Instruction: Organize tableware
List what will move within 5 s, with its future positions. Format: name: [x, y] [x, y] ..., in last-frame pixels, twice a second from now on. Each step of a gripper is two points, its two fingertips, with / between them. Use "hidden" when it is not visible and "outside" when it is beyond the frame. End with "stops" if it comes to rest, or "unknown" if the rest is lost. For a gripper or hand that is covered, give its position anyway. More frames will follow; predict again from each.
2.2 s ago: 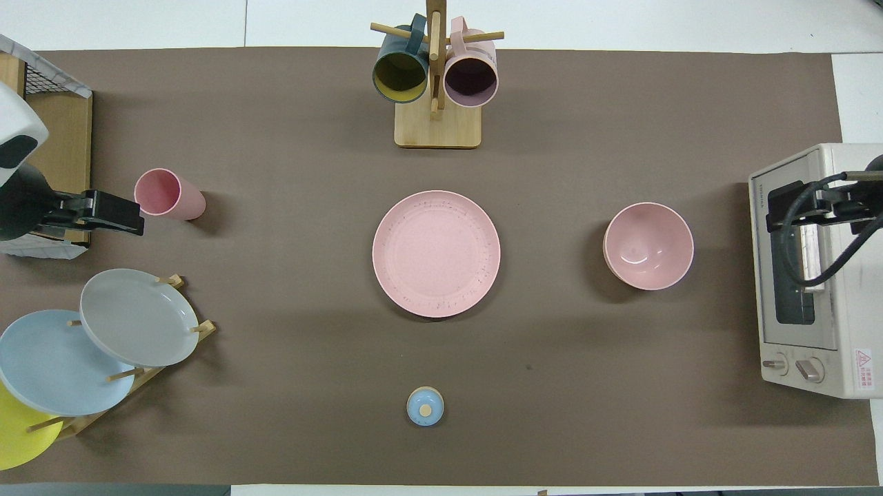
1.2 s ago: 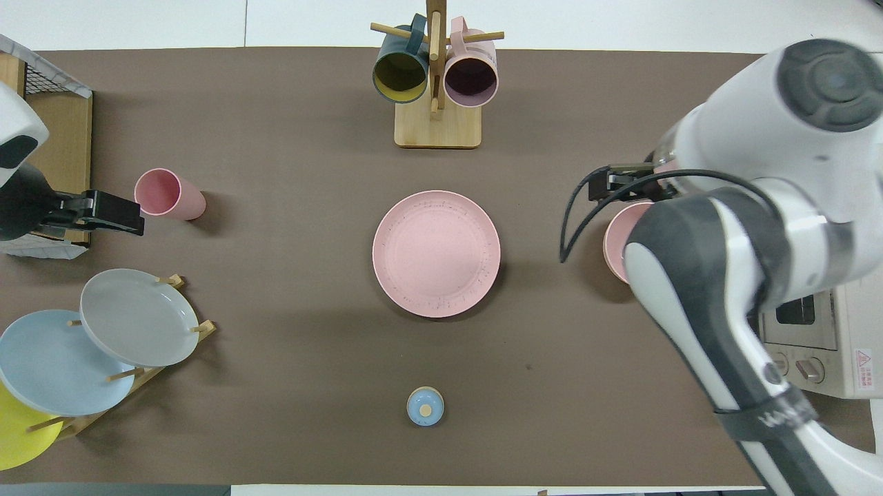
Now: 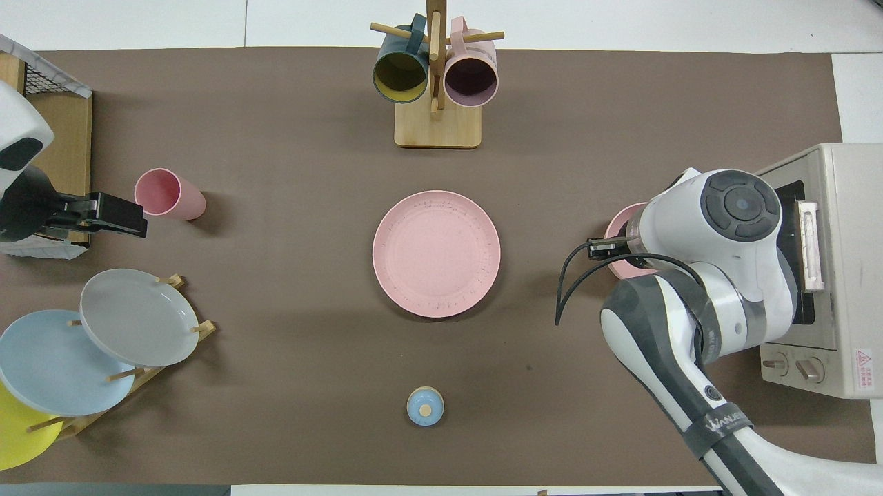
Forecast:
pink bowl: [648, 245] [648, 245] [648, 245] [648, 245] hidden hidden hidden [435, 250] stops
pink cup: [168, 194] [168, 194] [168, 194] [168, 194] [168, 194] [168, 194] [168, 194] [168, 194] [166, 192] [153, 178] hidden
robot's left gripper: [138, 227]/[62, 228] [137, 228]/[62, 229] [138, 228]/[62, 230] [138, 228]/[63, 230] [138, 227]/[63, 228] [167, 187]/[102, 190] [201, 169]/[147, 173] [211, 181]/[160, 186] [194, 192]/[177, 192] [174, 174]/[171, 174] [288, 171]/[284, 173]
robot's right gripper: [628, 252]/[598, 254] [623, 253]/[598, 257] [618, 257]/[595, 262] [612, 259]/[599, 262] [604, 250]/[602, 250] [513, 230]/[510, 231] [401, 244]/[398, 244] [392, 258]/[390, 258] [415, 250]/[385, 252] [605, 165]/[544, 170] [743, 189]/[671, 198]

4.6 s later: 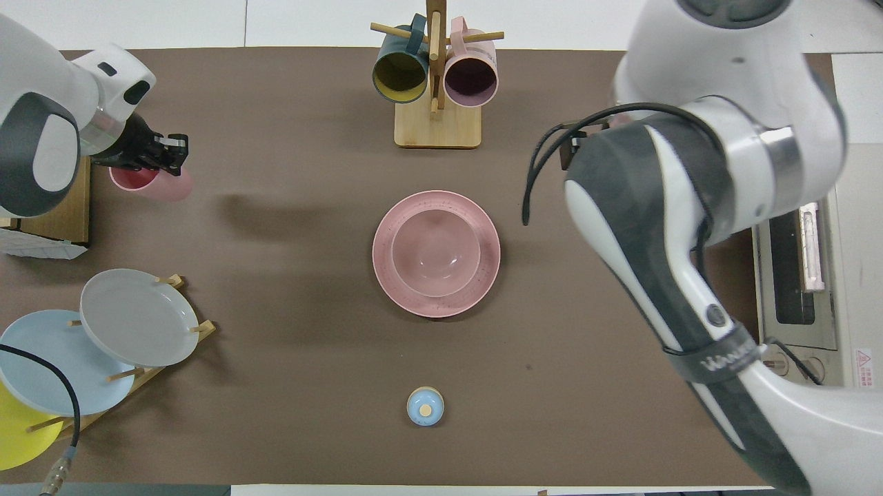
pink cup: [149, 172] hidden hidden hidden hidden hidden hidden [433, 248] stops
robot's left gripper: [172, 168]/[170, 168] [342, 187]/[339, 188] [448, 232]/[445, 233] [442, 234]/[440, 235] [448, 238]/[446, 239] [448, 238]/[446, 239] [464, 227]/[423, 241] [414, 203]/[355, 225] [224, 213]/[145, 223] [140, 233]/[63, 236] [140, 231]/[64, 236]
robot's right gripper: [647, 163]/[582, 170] [759, 202]/[688, 210] [801, 221]/[729, 227] [801, 224]/[730, 229] [801, 223]/[731, 226] [819, 222]/[747, 224] [839, 222]/[766, 223] [852, 230]/[777, 231] stops

